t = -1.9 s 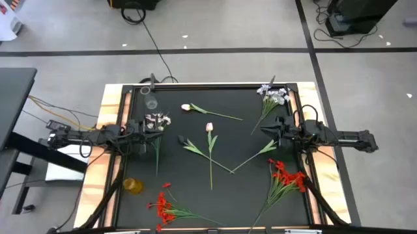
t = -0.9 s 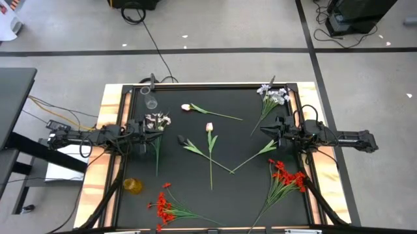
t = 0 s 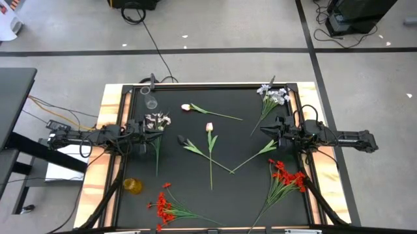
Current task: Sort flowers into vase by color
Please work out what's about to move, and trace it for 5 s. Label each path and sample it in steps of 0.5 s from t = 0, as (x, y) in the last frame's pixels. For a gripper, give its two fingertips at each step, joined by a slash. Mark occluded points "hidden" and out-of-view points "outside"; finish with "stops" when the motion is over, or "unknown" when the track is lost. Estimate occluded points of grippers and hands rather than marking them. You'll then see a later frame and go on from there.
black tulip: (261, 152) (261, 152) (261, 152) (261, 152) (261, 152) (261, 152) (261, 152) (261, 152) (261, 151) (256, 148) (248, 135)
robot's left gripper: (163, 133)/(163, 134) (163, 132)/(163, 133) (160, 129)/(160, 130) (160, 124)/(160, 125) (155, 113)/(155, 114) (161, 115)/(161, 116) (163, 121)/(163, 121) stops
robot's right gripper: (260, 129)/(260, 127) (260, 129)/(260, 127) (262, 127)/(261, 125) (270, 108)/(270, 107) (264, 106)/(264, 106) (250, 105)/(251, 107) (255, 143)/(258, 146) (266, 148)/(271, 152) (263, 146)/(269, 151) (262, 147)/(264, 149) (249, 130)/(249, 130)

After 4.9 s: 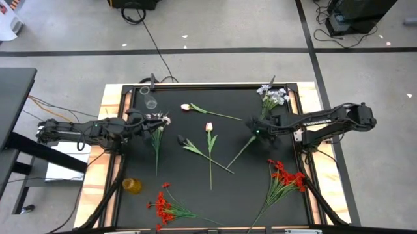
black tulip: (251, 140) (237, 115) (220, 92) (193, 89) (171, 89) (165, 91) (163, 91) (162, 94) (161, 92) (155, 85) (148, 77)
robot's left gripper: (162, 120)/(163, 123) (165, 114)/(167, 117) (166, 108)/(169, 114) (164, 104)/(167, 111) (164, 103)/(168, 110) (164, 98)/(168, 105) (165, 98)/(167, 103) (167, 100)/(169, 102) (167, 100)/(167, 100) (164, 96)/(164, 97) (150, 82)/(150, 83)
robot's right gripper: (254, 135)/(254, 135) (235, 110)/(235, 110) (217, 92)/(217, 92) (185, 87)/(185, 87) (167, 92)/(167, 91) (161, 94)/(161, 93) (161, 94)/(161, 93) (161, 98)/(161, 97) (166, 97)/(166, 93) (176, 85)/(176, 79) (197, 83)/(197, 77)

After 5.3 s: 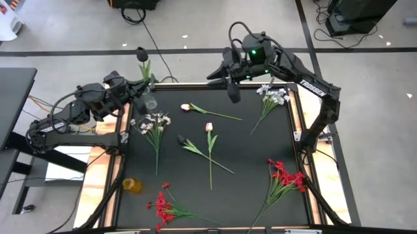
black tulip: (145, 73) (150, 75) (146, 65) (143, 63) (132, 57) (133, 60) (137, 63) (141, 68) (145, 73) stops
robot's left gripper: (149, 81)/(150, 81) (154, 83)/(154, 84) (147, 70)/(147, 70) (146, 69)/(147, 69) (135, 61)/(135, 61) (137, 63)/(138, 63) (141, 65)/(142, 65) (144, 73)/(146, 73) (142, 75)/(150, 78) (137, 78)/(147, 83) (136, 90)/(146, 94)
robot's right gripper: (208, 85)/(207, 79) (221, 85)/(221, 80) stops

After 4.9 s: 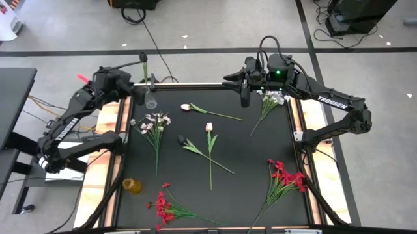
red flower bunch: (281, 186) (281, 186) (281, 186) (281, 186) (281, 186) (281, 186) (281, 186) (281, 186) (281, 186) (263, 171) (241, 152)
robot's left gripper: (135, 85)/(144, 90) (149, 104)/(156, 109) (170, 115)/(176, 121) (177, 122)/(185, 125) (186, 120)/(194, 124) (188, 133)/(192, 141) (188, 141)/(191, 151) (186, 145)/(188, 155) stops
robot's right gripper: (222, 84)/(223, 79) (222, 84)/(223, 78) (222, 87)/(222, 83) (231, 118)/(227, 116) (234, 144)/(237, 142) (245, 169)/(250, 168) (263, 200)/(270, 200) (268, 200)/(277, 201) (266, 200)/(274, 200) (263, 196)/(264, 196) (237, 181)/(238, 181)

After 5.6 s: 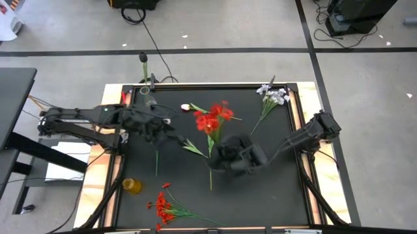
red flower bunch: (214, 129) (195, 112) (184, 88) (183, 76) (186, 73) (184, 69) (161, 58) (149, 54) (141, 51) (133, 48) (128, 54)
robot's left gripper: (174, 129)/(177, 138) (169, 124)/(173, 133) (171, 114)/(175, 124) (181, 97)/(185, 106) (191, 100)/(192, 103) (190, 98)/(190, 99) (174, 85)/(174, 85) (154, 73)/(154, 73) (150, 71)/(150, 71) (145, 70)/(145, 70) (134, 74)/(134, 74)
robot's right gripper: (216, 145)/(216, 145) (199, 128)/(200, 128) (185, 107)/(185, 107) (183, 98)/(183, 97) (186, 94)/(186, 94) (189, 95)/(189, 91) (216, 69)/(215, 63) (233, 68)/(234, 61) (239, 69)/(239, 62) stops

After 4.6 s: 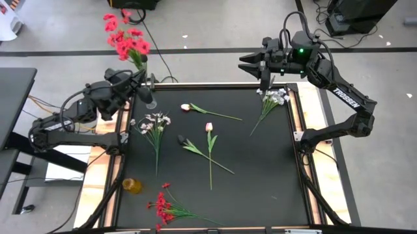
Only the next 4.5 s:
red flower bunch: (131, 47) (127, 55) (123, 63) (123, 62) (124, 60) (125, 59) (129, 67) (136, 75) (138, 70) (138, 70)
robot's left gripper: (144, 71)/(144, 71) (134, 78)/(134, 78) (138, 81)/(138, 81) (134, 74)/(134, 74) (137, 72)/(137, 72) (137, 74)/(138, 74) (138, 82)/(145, 82) (140, 86)/(148, 86) (137, 89)/(146, 89) (130, 87)/(139, 89)

